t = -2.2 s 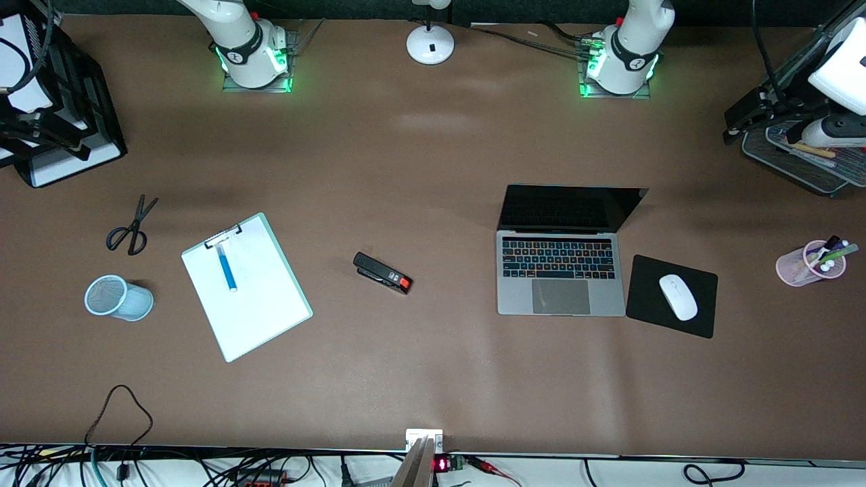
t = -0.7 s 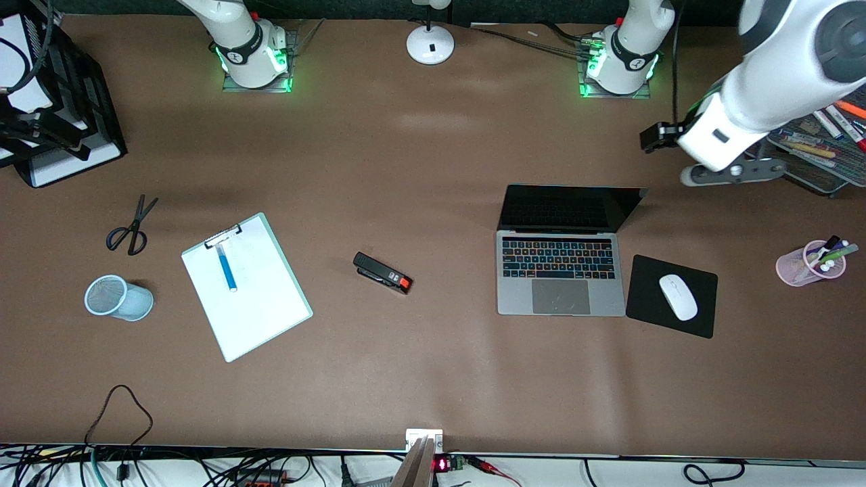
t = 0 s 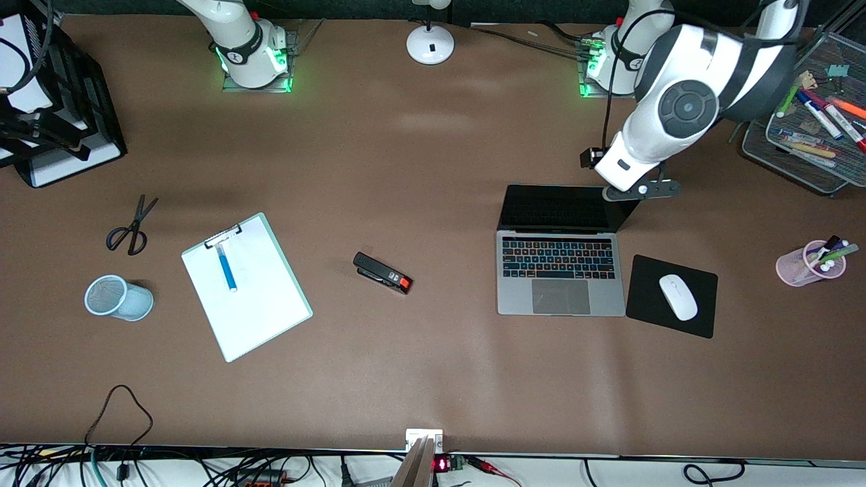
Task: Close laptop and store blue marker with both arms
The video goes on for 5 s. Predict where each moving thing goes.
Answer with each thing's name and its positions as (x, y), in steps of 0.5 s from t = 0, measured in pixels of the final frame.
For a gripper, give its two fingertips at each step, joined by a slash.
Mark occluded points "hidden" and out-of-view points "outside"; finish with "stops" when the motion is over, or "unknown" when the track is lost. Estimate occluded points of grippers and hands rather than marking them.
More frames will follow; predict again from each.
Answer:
silver laptop: (564, 250) (564, 250) (564, 252) (564, 258) (562, 270) stops
robot's left gripper: (591, 165)/(634, 161) (579, 174)/(619, 171) (572, 185)/(611, 182) (567, 202)/(605, 199) (561, 222)/(598, 220) (551, 244)/(587, 241) (543, 261)/(577, 258) (538, 269)/(570, 265) (552, 282)/(585, 277) (590, 278)/(628, 271) (618, 258)/(661, 252)
robot's right gripper: (30, 154)/(84, 155) (27, 154)/(81, 155) (35, 163)/(88, 164) (84, 196)/(129, 197) (103, 229)/(146, 230) (153, 254)/(195, 251) (187, 274)/(226, 270) (199, 288)/(236, 278) (217, 291)/(246, 281) (217, 292)/(240, 281) (221, 290)/(238, 282)

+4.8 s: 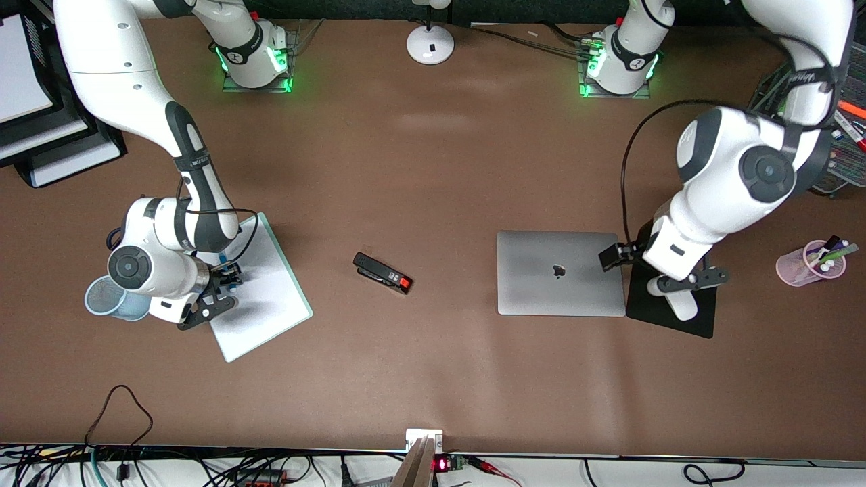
blue marker: (226, 266) (226, 266) (226, 266) (226, 266) (221, 270) (178, 281) (140, 272) (106, 263) (91, 260) (89, 263) (91, 271)
robot's left gripper: (604, 268)/(645, 261) (636, 243)/(683, 235) (655, 225)/(708, 218) (660, 216)/(714, 210) (661, 213)/(716, 207) (674, 196)/(730, 188) (686, 189)/(742, 182) (700, 165)/(758, 164) (700, 157)/(759, 157) stops
robot's right gripper: (219, 291)/(239, 282) (222, 290)/(236, 283) (225, 289)/(234, 284) (226, 288)/(234, 284) (225, 293)/(231, 289) (199, 299)/(206, 295) (148, 283)/(154, 277) (120, 266)/(123, 258) (106, 264)/(108, 255) (110, 270)/(112, 262) (109, 282)/(111, 274)

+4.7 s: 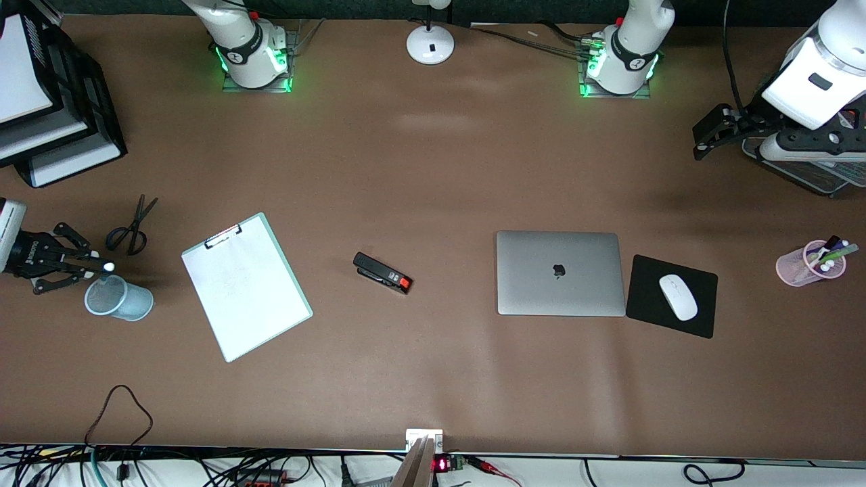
blue marker: (92, 265) (91, 274) (89, 284) (91, 283) (93, 283) (100, 285) (106, 292) (108, 304) stops
robot's right gripper: (112, 274)/(114, 266) (109, 288)/(111, 280) (106, 293)/(109, 286) (109, 292)/(113, 284) (109, 290)/(112, 283) (118, 290)/(121, 283) (116, 293)/(122, 278) (96, 305)/(113, 267) (79, 294)/(94, 252) (56, 265)/(74, 220) (83, 256)/(106, 212)

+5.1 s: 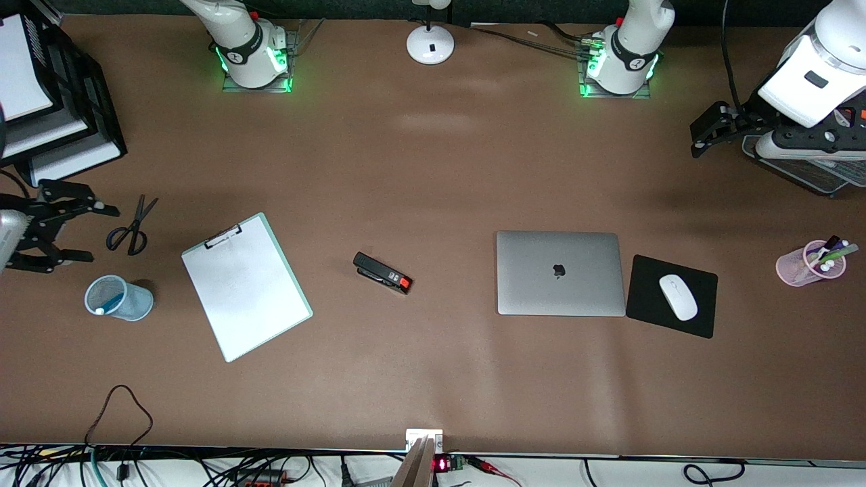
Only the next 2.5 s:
robot's right gripper: (94, 255)/(118, 213) (113, 250)/(147, 218) (85, 219)/(131, 211) (40, 175)/(94, 178) (38, 163)/(91, 165) (37, 149)/(90, 151)

